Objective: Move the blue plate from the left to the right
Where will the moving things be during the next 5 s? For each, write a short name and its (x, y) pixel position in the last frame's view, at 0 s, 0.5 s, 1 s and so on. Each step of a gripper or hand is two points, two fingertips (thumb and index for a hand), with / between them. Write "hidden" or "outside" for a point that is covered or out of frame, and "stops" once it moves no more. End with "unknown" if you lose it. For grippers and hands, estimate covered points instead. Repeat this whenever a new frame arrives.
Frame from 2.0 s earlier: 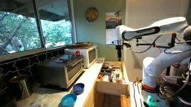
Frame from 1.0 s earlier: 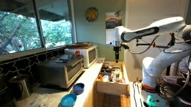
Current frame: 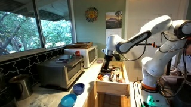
light blue bowl: (69, 100) (69, 100) (69, 100) (69, 100) (69, 100) (69, 100) (68, 101) (66, 100) (69, 89) (79, 76) (86, 69)
human hand: (175, 70)/(172, 72) (176, 67)/(173, 69) (176, 65)/(173, 68) (176, 66)/(173, 68) (174, 68)/(171, 69) (173, 68)/(171, 70) (174, 66)/(171, 68) (172, 60)/(170, 62) (172, 57)/(169, 59) (176, 59)/(173, 61) (172, 58)/(169, 60)
gripper: (106, 68)/(105, 72) (94, 80)/(90, 83) (93, 82)/(88, 85) (93, 86)/(85, 89) (87, 91)/(77, 94) (82, 96)/(74, 99) (77, 100)/(74, 101) (74, 99)/(74, 100) (75, 86)/(75, 86) (84, 78)/(83, 78) (90, 67)/(90, 68)

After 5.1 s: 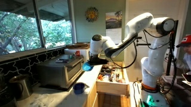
light blue bowl: (88, 67) (89, 64) (92, 60) (95, 58) (97, 59) (99, 60) (98, 62) (98, 63) (97, 64) (97, 65) (96, 66)
human hand: (171, 58)/(168, 60) (171, 59)/(168, 61) (173, 57)/(170, 59) (176, 58)/(173, 60) (171, 64)/(168, 66) (168, 66)/(165, 67) (171, 66)/(168, 67) (173, 65)/(170, 67) (173, 66)/(170, 68) (173, 67)/(170, 69) (176, 61)/(173, 63)
gripper: (93, 66)/(92, 66) (94, 64)/(94, 64) (96, 59)/(96, 59) (99, 59)/(99, 59) (102, 59)/(101, 59) (103, 63)/(103, 63) (102, 64)/(102, 64) (100, 65)/(99, 65) (100, 66)/(100, 66) (100, 67)/(99, 67) (99, 68)/(98, 68)

